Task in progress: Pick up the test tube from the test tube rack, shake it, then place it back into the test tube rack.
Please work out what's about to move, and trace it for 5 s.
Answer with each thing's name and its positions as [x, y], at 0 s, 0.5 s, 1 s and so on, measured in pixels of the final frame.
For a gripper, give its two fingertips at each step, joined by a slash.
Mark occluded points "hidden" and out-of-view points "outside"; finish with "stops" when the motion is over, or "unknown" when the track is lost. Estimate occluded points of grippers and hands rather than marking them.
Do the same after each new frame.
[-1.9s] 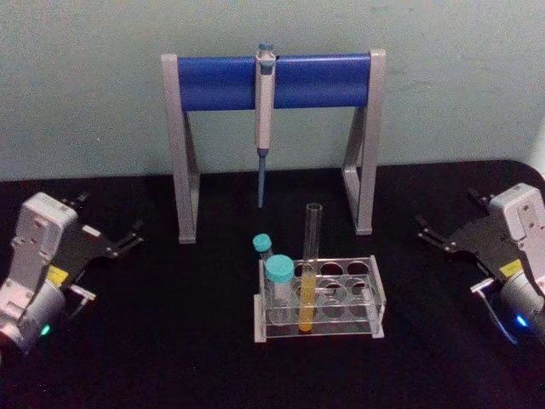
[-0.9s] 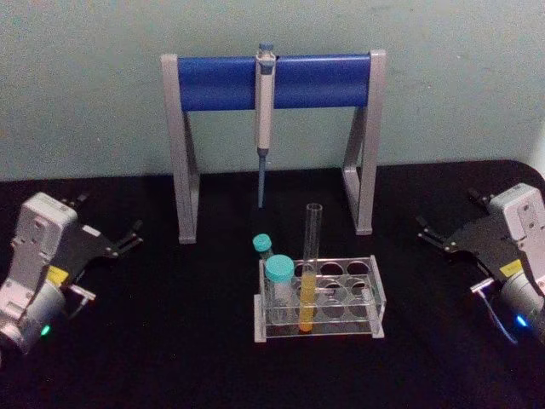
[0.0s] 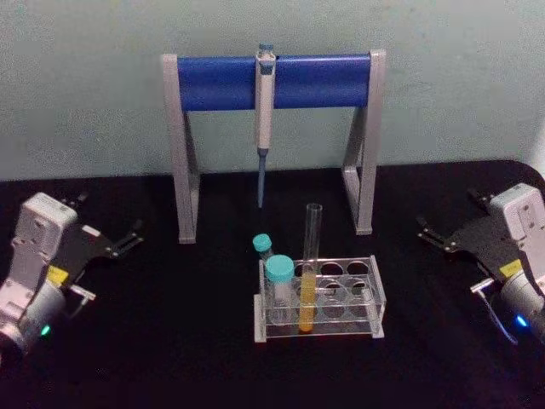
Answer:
robot's right gripper: [423, 218]/[471, 192] [423, 218]/[471, 192] [423, 218]/[471, 192] [421, 228]/[470, 199] [382, 256]/[428, 225] [336, 269]/[376, 237] [309, 256]/[347, 226] [296, 247]/[331, 218] [292, 250]/[327, 223] [292, 251]/[326, 224] [295, 247]/[322, 226]

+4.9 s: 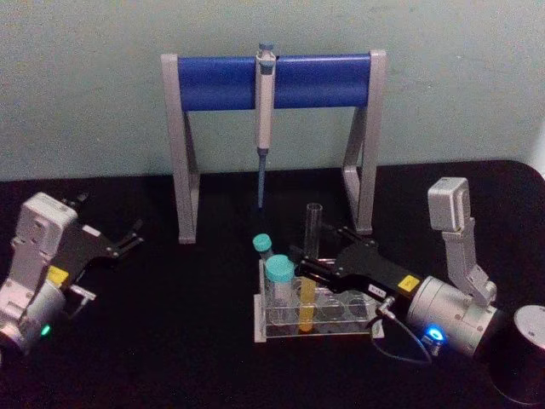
glass test tube with orange liquid: [310, 268] [312, 267] [309, 268] [307, 270] [305, 271] [309, 254] [313, 235] [321, 203] [325, 185] [345, 184] [348, 204]
robot's right gripper: [293, 248]/[324, 225] [302, 241]/[316, 231] [306, 240]/[314, 233] [301, 242]/[310, 235] [293, 250]/[302, 241] [295, 243]/[303, 234] [301, 215]/[310, 205] [311, 183]/[321, 174] [312, 163]/[322, 155] [337, 157]/[347, 149] [338, 183]/[348, 174]

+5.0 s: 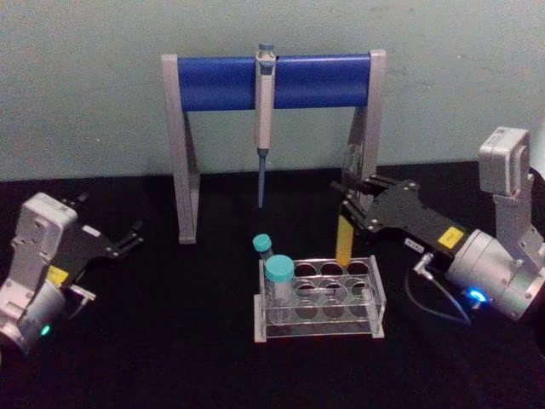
glass test tube with orange liquid: [348, 204] [322, 191] [336, 176] [330, 186] [325, 196] [320, 205] [326, 182] [340, 177] [353, 189] [342, 208] [326, 196]
robot's right gripper: [338, 183]/[348, 174] [313, 168]/[323, 160] [327, 155]/[338, 147] [338, 155]/[349, 147] [348, 180]/[358, 172] [311, 185]/[320, 176] [318, 158]/[329, 151] [329, 154]/[340, 147] [348, 164]/[359, 156] [329, 195]/[339, 186] [311, 171]/[321, 163]

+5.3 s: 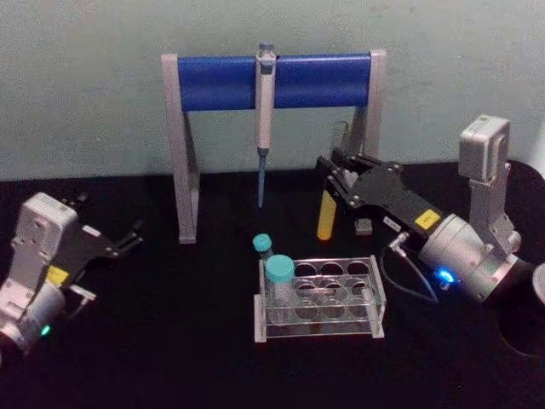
glass test tube with orange liquid: [333, 180] [333, 183] [334, 187] [334, 191] [322, 221] [316, 236] [314, 244] [312, 252] [311, 259] [310, 265] [310, 267]
robot's right gripper: [324, 158]/[335, 151] [331, 155]/[342, 148] [331, 156]/[342, 149] [324, 170]/[334, 161] [310, 204]/[318, 193] [304, 217]/[312, 206] [304, 221]/[312, 210] [301, 230]/[309, 220] [300, 239]/[308, 230] [299, 245]/[307, 236] [299, 246]/[307, 237]

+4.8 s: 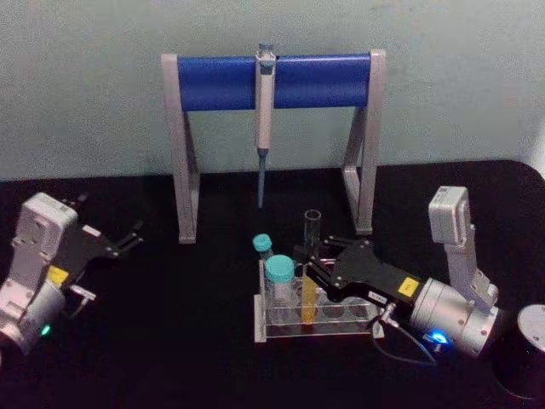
robot's right gripper: [299, 246]/[307, 237] [299, 246]/[307, 237] [299, 246]/[307, 237] [291, 253]/[312, 228] [287, 260]/[318, 224] [295, 237]/[330, 199] [369, 171]/[422, 140] [403, 214]/[456, 195] [399, 251]/[448, 235] [396, 257]/[444, 242] [396, 257]/[444, 241]

